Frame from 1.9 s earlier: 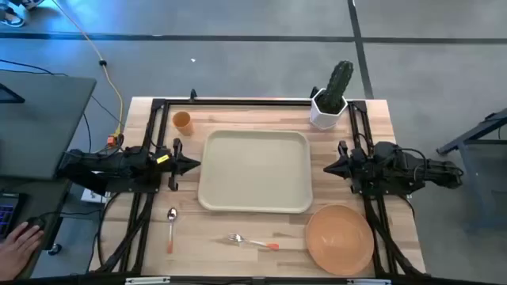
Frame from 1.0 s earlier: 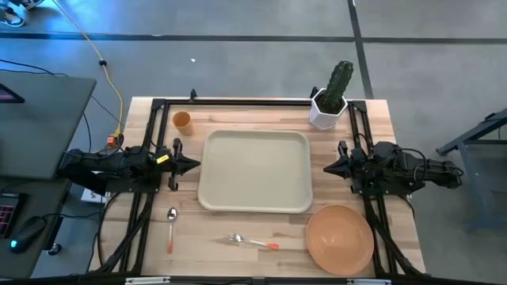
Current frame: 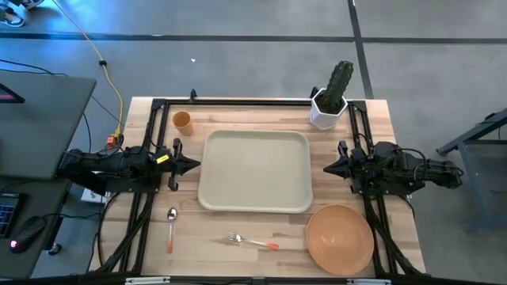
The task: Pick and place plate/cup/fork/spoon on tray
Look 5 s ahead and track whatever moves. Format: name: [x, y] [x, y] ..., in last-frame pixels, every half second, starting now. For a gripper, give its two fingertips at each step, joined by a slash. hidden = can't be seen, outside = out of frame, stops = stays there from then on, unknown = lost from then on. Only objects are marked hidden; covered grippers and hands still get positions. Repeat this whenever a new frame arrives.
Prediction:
robot's left gripper: [200, 164]/[200, 164] [200, 164]/[200, 164] [200, 164]/[200, 164] [198, 146]/[198, 146] [195, 142]/[195, 142] [212, 157]/[212, 157] [244, 165]/[245, 167] [289, 197]/[291, 201] [310, 219]/[314, 223] [306, 229]/[309, 233] [304, 232]/[308, 234]
robot's right gripper: [323, 170]/[323, 170] [323, 170]/[323, 170] [323, 170]/[323, 170] [330, 137]/[330, 137] [317, 145]/[317, 145] [303, 145]/[303, 145] [305, 145]/[305, 145] [319, 168]/[321, 164] [328, 175]/[331, 169] [333, 186]/[335, 180] [332, 188]/[334, 181]

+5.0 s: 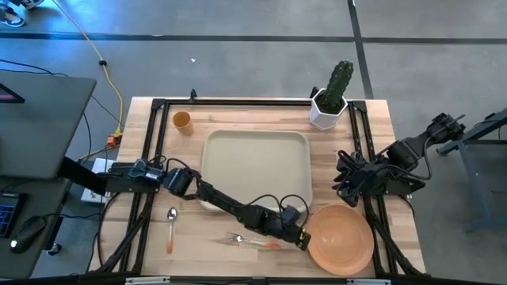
orange plate: [340, 240] [340, 240] [340, 240] [336, 245] [335, 251] [330, 226] [293, 197] [256, 169] stops
robot's left gripper: [304, 232]/[308, 234] [303, 227]/[308, 229] [304, 231]/[309, 233] [301, 233]/[301, 233] [303, 234]/[303, 234] [295, 203]/[295, 203] [253, 148]/[253, 148] [240, 144]/[240, 144] [239, 142]/[239, 142] [236, 144]/[238, 146] [234, 135]/[237, 141]
robot's right gripper: [332, 188]/[334, 181] [333, 189]/[334, 183] [334, 191]/[336, 184] [336, 194]/[337, 187] [337, 195]/[338, 189] [341, 189]/[342, 183] [340, 171]/[341, 166] [339, 155]/[342, 151] [338, 140]/[342, 136] [338, 128]/[343, 126] [314, 145]/[320, 144]

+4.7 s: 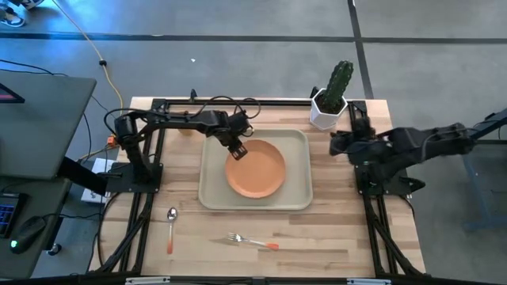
fork with orange handle: [253, 242] [253, 242] [253, 242] [253, 242] [253, 242] [253, 242] [263, 222] [275, 197] [287, 176] [297, 169] [300, 165]
robot's left gripper: [234, 143]/[237, 147] [233, 129]/[237, 136] [239, 154]/[242, 160] [264, 219]/[264, 228] [255, 235]/[254, 244] [251, 239]/[250, 245] [249, 239]/[248, 239] [266, 212]/[266, 212] [286, 165]/[286, 165] [298, 163]/[298, 163] [297, 163]/[296, 163]
robot's right gripper: [330, 134]/[336, 132] [303, 156]/[308, 154] [296, 158]/[302, 155] [301, 174]/[305, 170] [305, 186]/[309, 181] [307, 193]/[312, 188] [310, 197]/[314, 192] [316, 186]/[320, 181] [321, 150]/[325, 149] [311, 141]/[315, 141] [302, 139]/[307, 141]

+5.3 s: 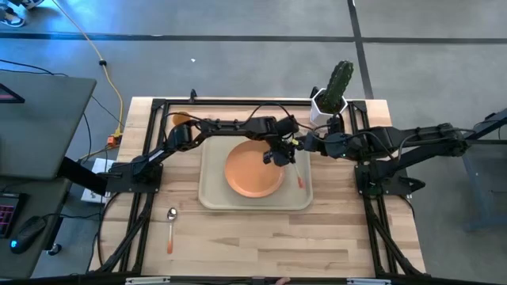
robot's left gripper: [294, 163]/[294, 163] [291, 165]/[291, 165] [292, 165]/[290, 166] [297, 153]/[295, 155] [289, 139]/[288, 142] [258, 149]/[258, 149] [230, 161]/[230, 162] [206, 173]/[206, 173] [180, 163]/[180, 163] [171, 158]/[171, 158] [169, 176]/[169, 176]
robot's right gripper: [302, 139]/[307, 140] [301, 140]/[306, 141] [301, 140]/[306, 141] [300, 136]/[304, 137] [296, 134]/[301, 133] [295, 150]/[299, 147] [271, 177]/[275, 173] [254, 180]/[258, 177] [218, 183]/[222, 181] [196, 186]/[202, 183] [194, 187]/[199, 184]

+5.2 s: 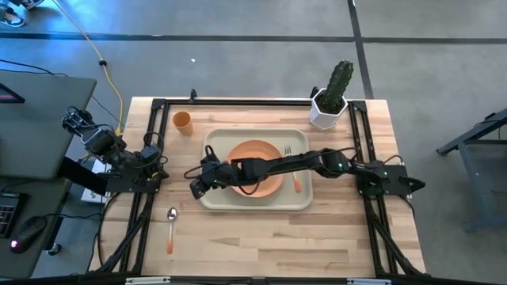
spoon with orange handle: [170, 230] [170, 230] [170, 230] [170, 230] [170, 230] [171, 229] [171, 229] [172, 229] [176, 232] [207, 215] [236, 208]
robot's left gripper: [169, 176]/[169, 176] [164, 177]/[164, 177] [170, 202]/[171, 204] [176, 209]/[178, 210] [180, 213]/[182, 214] [166, 225]/[169, 226] [168, 219]/[176, 221] [168, 218]/[174, 221] [179, 224]/[179, 224] [213, 212]/[213, 213] [240, 201]/[240, 201]
robot's right gripper: [195, 182]/[200, 179] [185, 185]/[191, 179] [204, 175]/[212, 170] [245, 157]/[251, 150] [248, 178]/[254, 171] [284, 164]/[290, 160] [283, 166]/[289, 162] [283, 167]/[288, 163] [278, 166]/[283, 162] [272, 184]/[271, 177] [266, 187]/[261, 176]

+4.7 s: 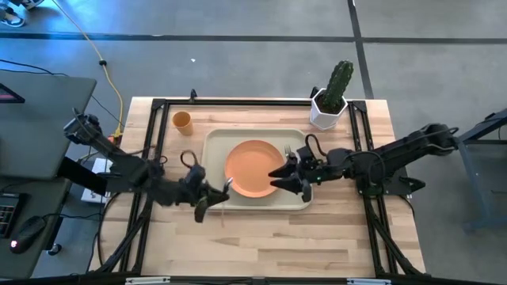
spoon with orange handle: [225, 202] [243, 212] [249, 204] [254, 195] [274, 186] [292, 176] [302, 167] stops
robot's left gripper: [228, 197]/[229, 198] [247, 205]/[247, 205] [250, 204]/[250, 204] [258, 187]/[256, 189] [254, 166]/[253, 172] [232, 143]/[233, 148] [213, 135]/[217, 140] [214, 133]/[219, 139] [208, 133]/[213, 139] [199, 121]/[204, 127] [178, 104]/[185, 108]
robot's right gripper: [271, 182]/[269, 175] [252, 190]/[249, 177] [250, 187]/[248, 180] [249, 173]/[249, 173] [268, 162]/[268, 162] [285, 155]/[285, 155] [295, 147]/[295, 147] [299, 155]/[299, 155] [299, 154]/[300, 153] [292, 148]/[297, 146] [282, 130]/[286, 127]

